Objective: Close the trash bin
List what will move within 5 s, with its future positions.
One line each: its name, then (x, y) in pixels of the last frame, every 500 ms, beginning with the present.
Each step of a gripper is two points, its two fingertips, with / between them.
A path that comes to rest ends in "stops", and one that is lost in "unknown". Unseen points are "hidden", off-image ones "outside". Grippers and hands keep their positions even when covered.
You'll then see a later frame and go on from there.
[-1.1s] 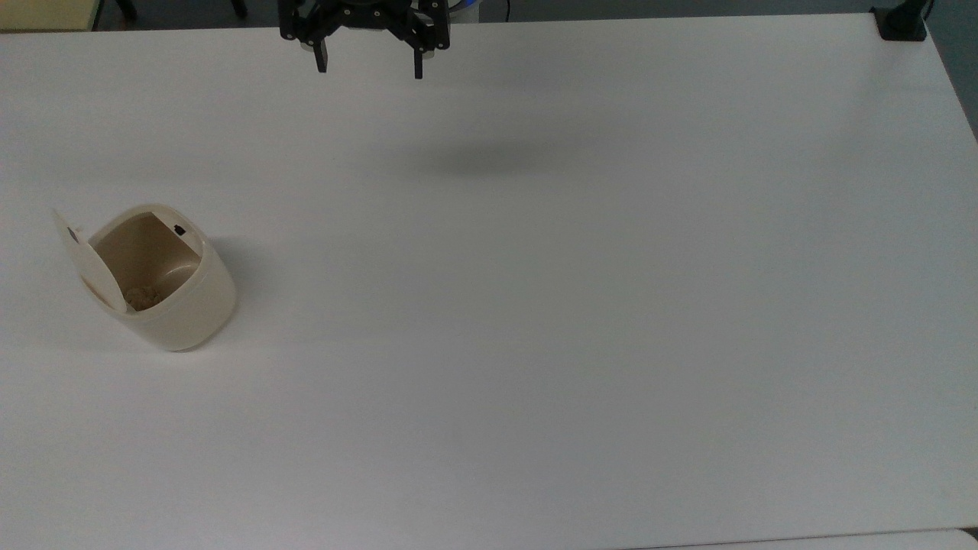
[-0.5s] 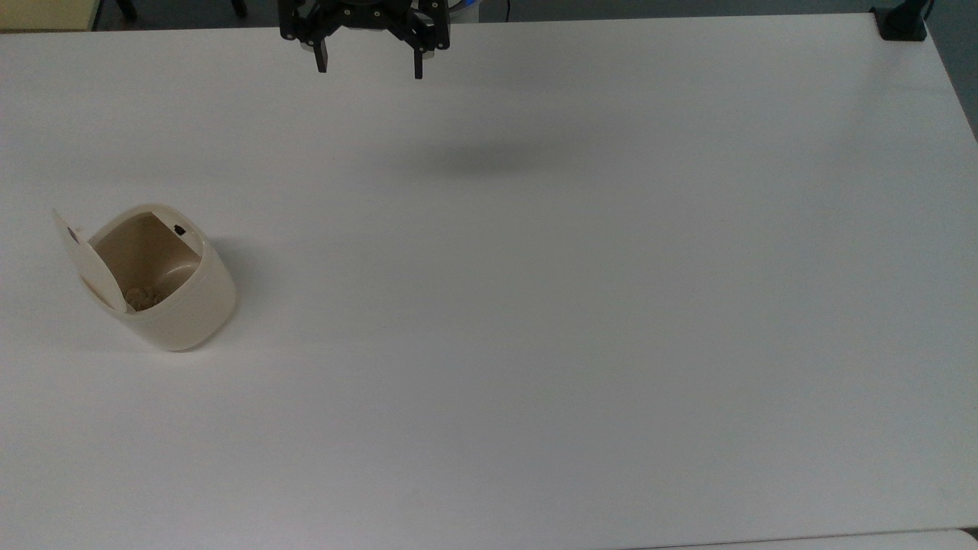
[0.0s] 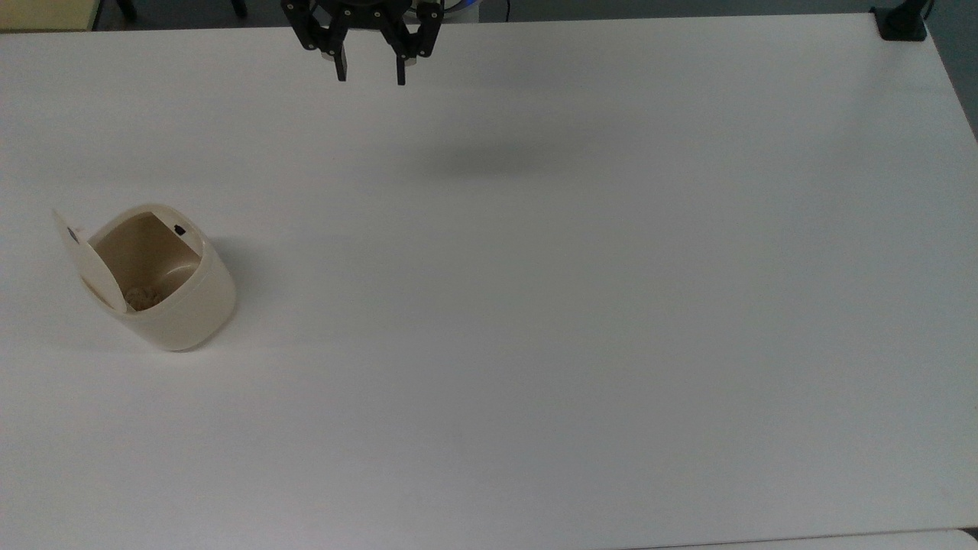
cream trash bin lid: (90, 263) (90, 263) (90, 263) (90, 263) (91, 263) (109, 261) (134, 258) (142, 259) stops
gripper: (344, 75)/(399, 78) (334, 92)/(336, 92) (104, 119)/(105, 119) (4, 181)/(4, 182) (26, 233)/(26, 234) (81, 251)/(81, 251) (151, 247)/(152, 247) (162, 248)/(162, 248) (162, 249)/(163, 249) (228, 202)/(229, 202) (348, 113)/(350, 113)

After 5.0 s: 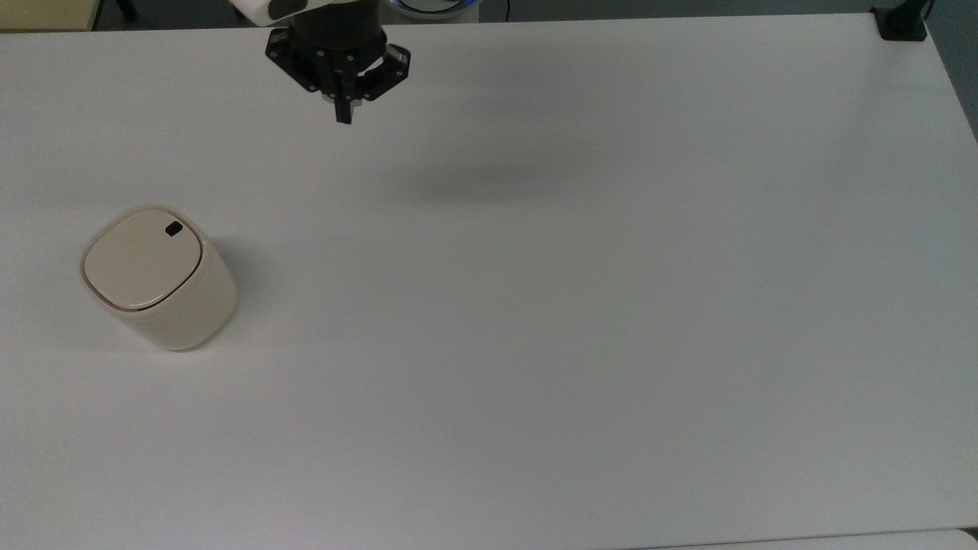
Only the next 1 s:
gripper: (344, 116)/(346, 116) (371, 79)/(392, 81) (337, 67)/(423, 73)

